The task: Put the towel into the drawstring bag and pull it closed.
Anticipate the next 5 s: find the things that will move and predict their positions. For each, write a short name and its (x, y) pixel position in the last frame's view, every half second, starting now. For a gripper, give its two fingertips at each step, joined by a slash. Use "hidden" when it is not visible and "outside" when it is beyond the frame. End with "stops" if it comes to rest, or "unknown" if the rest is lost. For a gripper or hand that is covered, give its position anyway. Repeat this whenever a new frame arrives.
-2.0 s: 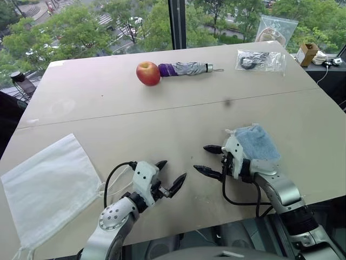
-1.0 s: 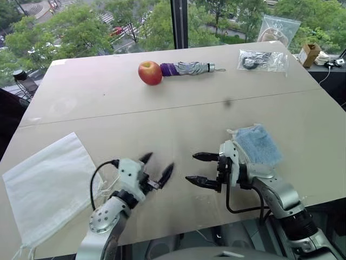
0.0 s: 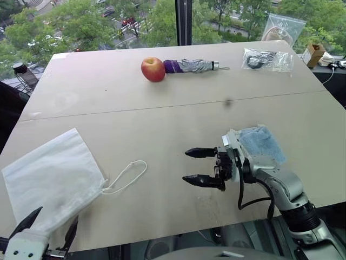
white drawstring bag: (51, 183) (51, 182) (50, 179) (52, 181) (52, 180) (50, 178) (49, 175) (48, 169) (47, 165) (70, 141) (119, 115)
left gripper: (43, 206)/(78, 216) (26, 208)/(65, 214) (29, 199)/(66, 206) (32, 211)/(69, 219) (28, 211)/(65, 219) (21, 211)/(60, 217) (21, 207)/(59, 213) (22, 193)/(59, 202) (36, 177)/(70, 191) (78, 141)/(82, 144) (130, 104)/(133, 105)
right gripper: (184, 153)/(182, 178) (186, 153)/(183, 178) (188, 154)/(184, 179) (187, 154)/(184, 178) (187, 154)/(183, 178) (185, 147)/(181, 173) (184, 147)/(181, 174) (184, 145)/(180, 172) (185, 144)/(180, 171) (185, 137)/(180, 164) (228, 117)/(217, 138)

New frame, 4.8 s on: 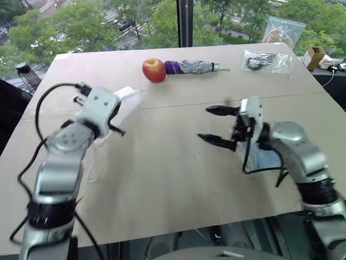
white drawstring bag: (109, 114) (134, 116) (135, 118) (132, 118) (136, 117) (149, 118) (153, 114) (163, 104) (167, 95) (170, 97) (172, 100)
blue folded towel: (258, 149) (258, 149) (255, 149) (250, 149) (204, 119) (180, 139) (174, 143) (182, 127) (186, 110) (182, 109) (182, 110)
left gripper: (117, 101)/(120, 103) (150, 107)/(153, 109) (151, 107)/(153, 108) (149, 108)/(152, 110) (156, 111)/(159, 113) (165, 115)/(166, 118) (172, 118)/(173, 120) (179, 124)/(180, 125) (188, 120)/(189, 122) (186, 108)/(187, 109) (181, 102)/(182, 103)
right gripper: (205, 109)/(197, 134) (261, 129)/(247, 143) (257, 141)/(252, 148) (252, 145)/(250, 148) (208, 117)/(207, 120) (181, 135)/(180, 137) (175, 138)/(173, 140) (183, 123)/(182, 125) (188, 108)/(186, 111) (187, 104)/(184, 109) (198, 117)/(184, 127)

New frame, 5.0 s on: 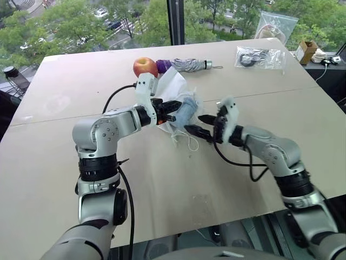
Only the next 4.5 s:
white drawstring bag: (172, 100) (168, 97) (169, 94) (179, 82) (186, 76) (187, 77) (187, 81) (183, 88) (181, 96) (182, 119)
blue folded towel: (182, 110) (180, 108) (179, 105) (189, 94) (196, 89) (197, 90) (192, 93) (184, 95) (180, 99) (182, 118)
left gripper: (181, 102)/(182, 103) (181, 103)/(182, 105) (182, 105)/(183, 107) (181, 112)/(190, 118) (188, 118)/(201, 126) (190, 120)/(196, 123) (156, 112)/(158, 112) (101, 95)/(104, 96) (76, 89)/(81, 88) (129, 102)/(142, 106)
right gripper: (198, 117)/(184, 127) (204, 109)/(198, 113) (211, 71)/(208, 73) (215, 44)/(212, 46) (214, 46)/(212, 49) (215, 49)/(212, 52) (232, 48)/(229, 51) (255, 53)/(253, 56) (265, 59)/(261, 62) (231, 89)/(220, 98)

